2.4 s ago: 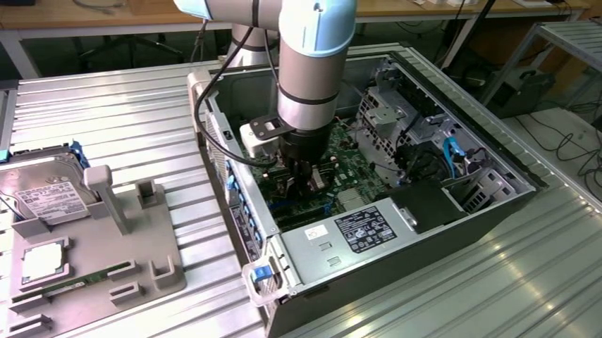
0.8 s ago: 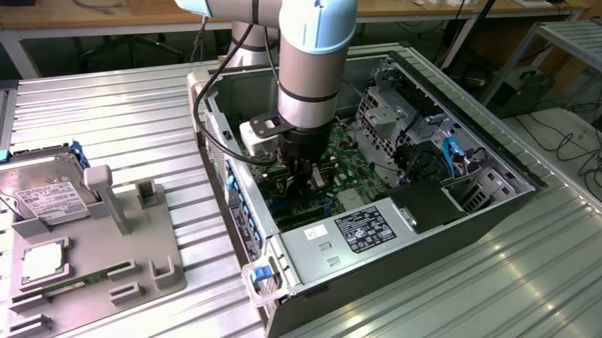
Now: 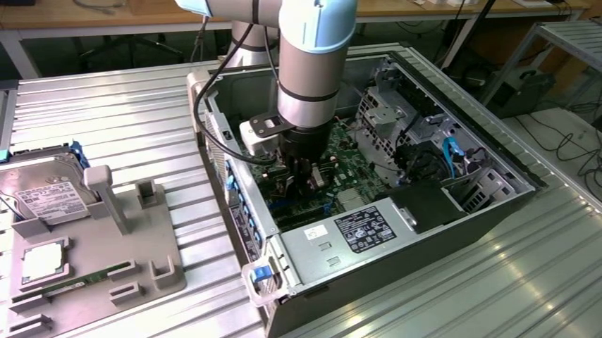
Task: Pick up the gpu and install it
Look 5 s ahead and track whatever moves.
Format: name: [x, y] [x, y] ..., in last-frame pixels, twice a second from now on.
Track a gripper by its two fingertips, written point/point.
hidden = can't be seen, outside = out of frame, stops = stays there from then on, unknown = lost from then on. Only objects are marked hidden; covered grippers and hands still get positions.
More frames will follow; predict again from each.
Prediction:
gripper: [294, 189]/[299, 196] [294, 189]/[298, 197] [294, 190]/[298, 198] [293, 190]/[298, 198] [293, 190]/[298, 198] [293, 192]/[297, 200] [293, 192]/[297, 200] [293, 192]/[297, 200] [293, 186]/[300, 197] [296, 179]/[302, 190] [298, 172]/[304, 183]

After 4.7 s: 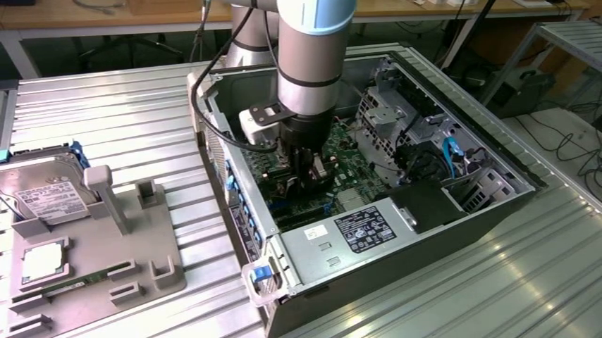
gripper: [296, 176]/[303, 187] [299, 169]/[305, 180] [301, 162]/[308, 173] [302, 162]/[308, 171] [304, 166]/[305, 167] [304, 166]/[305, 167] [304, 166]/[305, 167] [304, 166]/[305, 167] [302, 167]/[302, 167] [293, 169]/[293, 170] [285, 172]/[285, 172]

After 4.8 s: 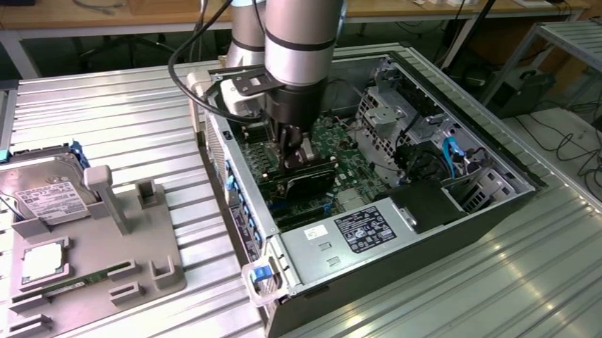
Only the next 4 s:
gripper: [288, 171]/[288, 171] [285, 172]/[285, 172] [284, 172]/[285, 173] [281, 173]/[282, 174] [281, 175]/[281, 175] [280, 178]/[280, 179] [279, 181]/[280, 181] [280, 179]/[280, 179] [280, 174]/[280, 174]

